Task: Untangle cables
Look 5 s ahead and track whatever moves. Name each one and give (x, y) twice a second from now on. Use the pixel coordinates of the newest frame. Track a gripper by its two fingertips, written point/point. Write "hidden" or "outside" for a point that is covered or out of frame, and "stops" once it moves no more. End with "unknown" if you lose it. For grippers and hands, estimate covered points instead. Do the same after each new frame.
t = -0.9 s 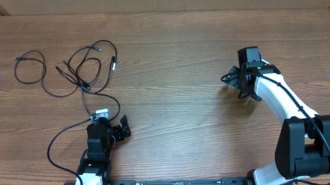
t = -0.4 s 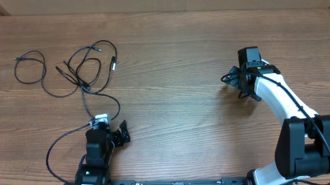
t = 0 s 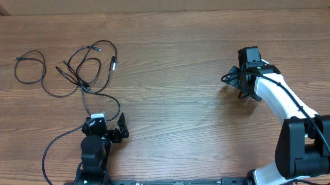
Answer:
robot's left gripper: (98, 116)/(122, 114) (92, 109)/(119, 108) stops
robot's right gripper: (232, 79)/(253, 92) (232, 79)/(253, 92) (232, 79)/(253, 92) (232, 79)/(253, 92) (232, 79)/(253, 92) (252, 57)/(274, 74) (274, 61)/(296, 79) (267, 66)/(290, 85) (263, 96)/(284, 112) (256, 111)/(276, 125) (249, 112)/(267, 125)

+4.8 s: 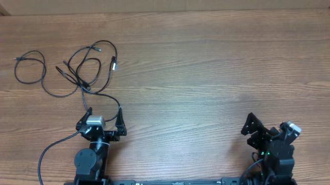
robot's right gripper: (251, 115)/(270, 128) (249, 112)/(267, 124) (268, 95)/(284, 100) (258, 96)/(273, 103) (254, 98)/(270, 106) (254, 98)/(270, 106) (235, 104)/(263, 102) (233, 105)/(261, 101) (236, 104)/(265, 101) stops

